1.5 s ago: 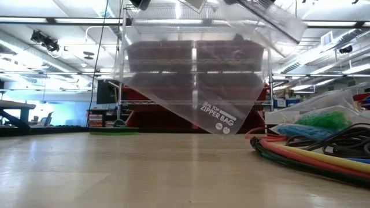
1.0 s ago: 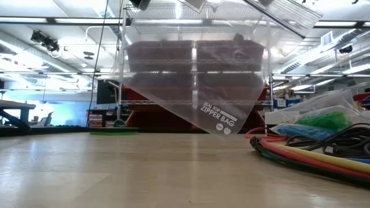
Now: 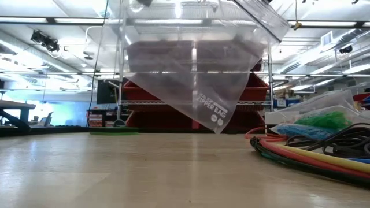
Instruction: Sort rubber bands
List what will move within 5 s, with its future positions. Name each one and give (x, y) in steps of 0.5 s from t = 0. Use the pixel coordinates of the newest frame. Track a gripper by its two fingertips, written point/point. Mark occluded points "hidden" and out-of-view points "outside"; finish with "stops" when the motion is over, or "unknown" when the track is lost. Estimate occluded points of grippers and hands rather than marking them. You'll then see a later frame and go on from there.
clear plastic zipper bag: (190, 51) (192, 63) (195, 75) (198, 87) (210, 87) (223, 87) (244, 84) (236, 86) (228, 87) (227, 85) (227, 81)
robot's left gripper: outside outside outside outside (199, 17)/(195, 20) (195, 42)/(189, 48) (204, 47)/(204, 49) (196, 56)/(196, 57) (192, 55)/(192, 55) (191, 52)/(191, 52) (194, 46)/(194, 46)
robot's right gripper: outside outside (222, 28)/(222, 28) (210, 34)/(210, 34) (205, 32)/(205, 32) (202, 31)/(202, 31) (207, 35)/(207, 35) (209, 34)/(209, 35) (211, 31)/(213, 40) (213, 30)/(215, 38) (213, 32)/(213, 34)

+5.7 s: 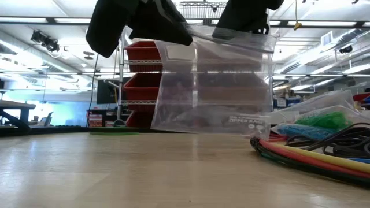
clear plastic zipper bag: (215, 82) (205, 91) (207, 92) (209, 92) (223, 90) (243, 159) stops
robot's left gripper: (192, 34)/(191, 40) (193, 27)/(189, 37) (200, 34)/(198, 40) (201, 36)/(199, 40) (200, 38)/(200, 38) (197, 43)/(197, 43) (182, 58)/(182, 58) (162, 89)/(162, 90) (168, 91)/(168, 91) (175, 92)/(174, 95) (154, 131)/(150, 133)
robot's right gripper: (216, 39)/(216, 40) (214, 40)/(214, 41) (213, 39)/(213, 39) (213, 40)/(213, 40) (207, 37)/(207, 37) (204, 41)/(204, 41) (210, 36)/(210, 36) (213, 29)/(213, 29) (213, 20)/(213, 25) (221, 43)/(218, 49) (214, 133)/(209, 132)

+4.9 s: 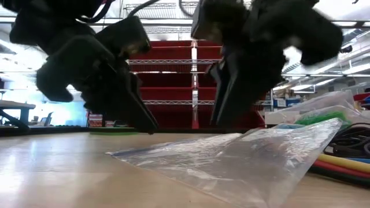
clear plastic zipper bag: (243, 159) (243, 159) (261, 147) (252, 139) (252, 147) (254, 155) (249, 149) (248, 124) (254, 72) (251, 42) (234, 45)
robot's left gripper: (156, 127)/(154, 130) (159, 135)/(157, 135) (180, 148)/(180, 147) (182, 149)/(182, 149) (182, 147)/(183, 147) (183, 146)/(184, 146) (184, 145)/(185, 145) (184, 111)/(185, 109) (196, 56)/(196, 47) (179, 38)/(175, 15) (187, 43)/(183, 16)
robot's right gripper: (219, 125)/(214, 125) (201, 125)/(198, 126) (210, 144)/(207, 144) (191, 151)/(191, 151) (199, 115)/(199, 115) (216, 150)/(214, 147) (208, 154)/(208, 153) (228, 147)/(228, 147) (216, 67)/(216, 67) (209, 40)/(209, 40) (199, 35)/(199, 35)

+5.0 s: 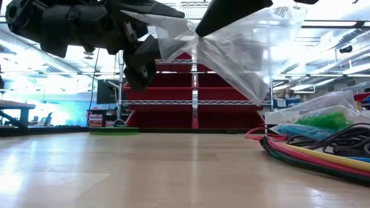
clear plastic zipper bag: (234, 45) (217, 48) (202, 71) (193, 75) (192, 52) (194, 49) (196, 47) (196, 48) (197, 49) (198, 52) (202, 51)
robot's left gripper: (187, 43)/(183, 16) (178, 42)/(177, 39) (165, 89)/(165, 89) (153, 46)/(153, 46) (155, 18)/(155, 18) (157, 13)/(156, 13) (155, 12)/(155, 12) (154, 15)/(154, 15) (157, 11)/(157, 11) (160, 19)/(160, 19) (165, 18)/(164, 18)
robot's right gripper: (199, 35)/(199, 35) (197, 38)/(197, 38) outside outside outside outside outside outside outside outside outside

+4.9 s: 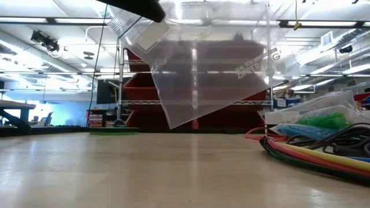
clear plastic zipper bag: (201, 52) (207, 47) (207, 46) (191, 61) (194, 69) (197, 70) (191, 70) (194, 66) (196, 62) (199, 59) (189, 65)
robot's left gripper: (163, 18)/(163, 18) (172, 12)/(172, 12) (172, 9)/(172, 9) (156, 26)/(156, 26) (159, 46)/(158, 46) (169, 32)/(169, 33) (169, 30)/(169, 30) (169, 31)/(168, 31) (170, 30)/(170, 31) (170, 31)/(169, 31) (170, 19)/(166, 28)
robot's right gripper: outside outside (207, 6)/(207, 6) outside outside outside/(191, 13) (185, 13)/(190, 26) (175, 6)/(181, 20) (178, 8)/(182, 18) (182, 16)/(182, 16) (191, 22)/(191, 22)

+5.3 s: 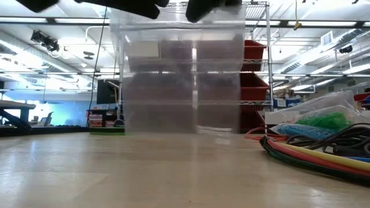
clear plastic zipper bag: (180, 70) (180, 76) (199, 72) (205, 71) (209, 71) (209, 71) (208, 72) (209, 72) (211, 72) (214, 72) (216, 72)
robot's left gripper: (168, 4)/(160, 15) (171, 13)/(163, 21) (179, 28)/(175, 35) (179, 30)/(177, 34) (178, 32)/(177, 32) (177, 33)/(177, 33) (174, 36)/(174, 36) (175, 35)/(175, 35) (178, 34)/(178, 34) (180, 32)/(180, 32) (181, 38)/(181, 38)
robot's right gripper: (190, 20)/(190, 20) (186, 13)/(186, 13) (185, 11)/(185, 11) (184, 10)/(184, 10) (182, 12)/(183, 14) (185, 16)/(186, 19) (183, 8)/(184, 12) (183, 7)/(185, 12) (186, 11)/(190, 20) (188, 21)/(191, 28) (182, 4)/(185, 15)

